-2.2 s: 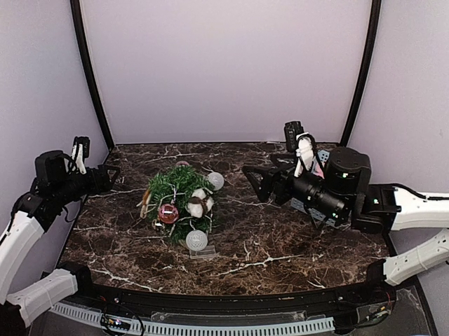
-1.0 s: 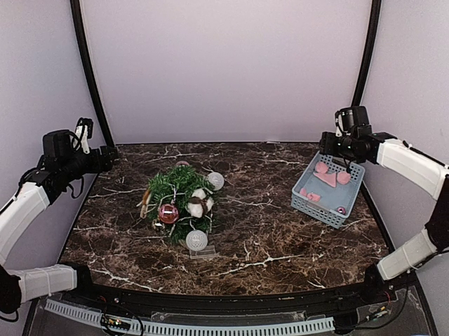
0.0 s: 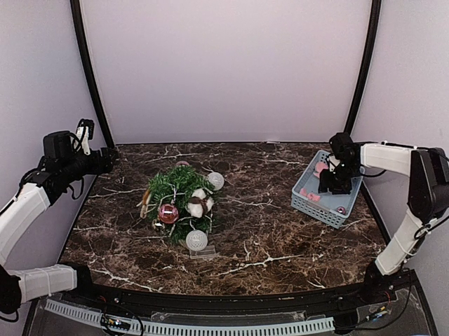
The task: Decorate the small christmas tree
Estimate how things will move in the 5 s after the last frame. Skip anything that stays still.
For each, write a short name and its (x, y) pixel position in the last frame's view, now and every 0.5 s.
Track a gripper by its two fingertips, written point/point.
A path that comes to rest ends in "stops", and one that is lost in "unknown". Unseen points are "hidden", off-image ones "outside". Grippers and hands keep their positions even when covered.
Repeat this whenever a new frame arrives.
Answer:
small shiny pink bauble: (341, 211) (340, 212) (340, 213) (340, 215) (339, 217) (339, 219) (339, 219) (339, 219) (336, 218) stops
robot's right gripper: (320, 191)/(334, 192) (313, 202)/(328, 204) (316, 209)/(328, 209) (317, 209)/(328, 210) (315, 217)/(326, 217) (316, 215)/(320, 216) (322, 204)/(328, 204) (328, 210)/(344, 209) (327, 215)/(340, 215) (324, 210)/(339, 211) (329, 216)/(341, 216)

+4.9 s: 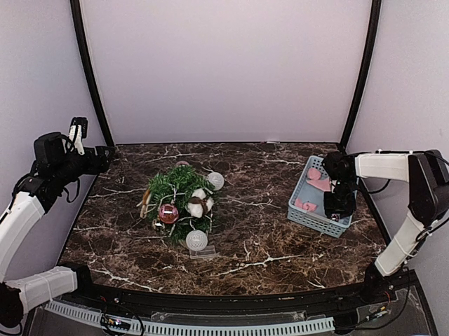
small shiny pink bauble: (335, 217) (335, 199) (335, 181) (311, 173) (280, 169) (233, 220) (189, 273) (198, 279) (224, 273) (244, 289) hidden
robot's left gripper: (94, 150)/(114, 150) (94, 150)/(113, 149) (98, 146)/(115, 146) (127, 126)/(140, 130) (160, 132)/(170, 139) (154, 134)/(166, 138) (148, 143)/(164, 144) (145, 151)/(162, 152) (137, 157)/(155, 159) (132, 166)/(150, 168) (128, 163)/(147, 166)
robot's right gripper: (329, 216)/(341, 216) (329, 215)/(339, 216) (331, 178)/(341, 180) (320, 150)/(328, 153) (287, 146)/(292, 147) (242, 160)/(247, 160) (252, 187)/(263, 185) (251, 208)/(263, 201) (240, 231)/(250, 224) (235, 240)/(244, 232) (238, 258)/(249, 247)

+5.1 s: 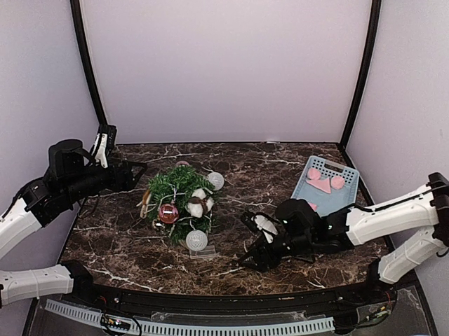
small shiny pink bauble: hidden hidden hidden hidden hidden hidden hidden (240, 217) (221, 161) (189, 144) (177, 142)
robot's left gripper: (127, 162)/(146, 165) (125, 162)/(145, 166) (125, 165)/(145, 169) (123, 164)/(144, 168) (124, 165)/(144, 169) (123, 165)/(143, 169) (123, 165)/(143, 170) (123, 158)/(143, 164) (124, 154)/(144, 161) (125, 155)/(145, 163) (133, 155)/(150, 165)
robot's right gripper: (239, 263)/(249, 250) (261, 322)/(264, 301) outside/(253, 329) outside/(256, 327) outside/(252, 330) outside/(252, 332) (246, 316)/(248, 302) (243, 207)/(253, 198) (213, 163)/(224, 156) (183, 146)/(195, 139) (172, 147)/(185, 140)

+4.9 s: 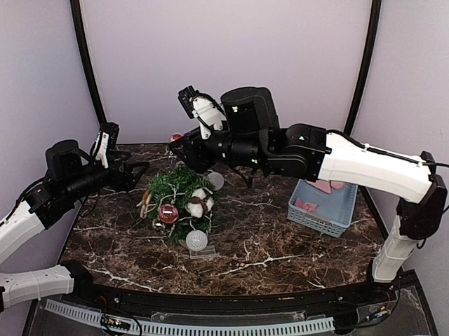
small shiny pink bauble: (177, 141) (174, 144) (170, 144) (173, 144) (180, 148) (183, 149) (188, 149) (189, 146) (189, 145) (191, 155) (192, 158)
robot's left gripper: (131, 154)/(149, 164) (135, 155)/(151, 166) (135, 150)/(151, 162) (141, 148)/(155, 160) (149, 147)/(162, 158) (160, 145)/(171, 157) (168, 149)/(177, 160) (168, 149)/(178, 161) (165, 148)/(176, 159) (165, 152)/(176, 164) (163, 154)/(174, 166)
robot's right gripper: (172, 145)/(184, 138) (170, 152)/(182, 144) (163, 142)/(174, 135) (168, 153)/(178, 146) (176, 150)/(186, 143) (179, 156)/(188, 148) (184, 156)/(194, 148) (185, 149)/(195, 142) (185, 150)/(195, 143) (187, 161)/(197, 154) (188, 163)/(198, 156)

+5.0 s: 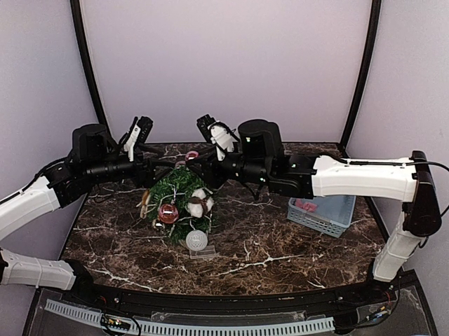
small shiny pink bauble: (192, 158) (193, 161) hidden (200, 170) stops
robot's left gripper: (163, 154)/(174, 166) (163, 156)/(174, 168) (163, 156)/(174, 168) (163, 155)/(174, 168) (160, 153)/(172, 165) (152, 138)/(167, 150) (150, 129)/(168, 136) (158, 121)/(177, 125) (133, 126)/(151, 125) (92, 172)/(111, 167) (91, 185)/(112, 181)
robot's right gripper: (189, 163)/(198, 156) (189, 167)/(199, 159) (189, 167)/(206, 156) (194, 162)/(215, 149) (195, 163)/(216, 150) (197, 158)/(222, 144) (207, 145)/(235, 135) (234, 132)/(261, 130) (274, 133)/(298, 135) (322, 155)/(344, 160) (343, 172)/(367, 177)

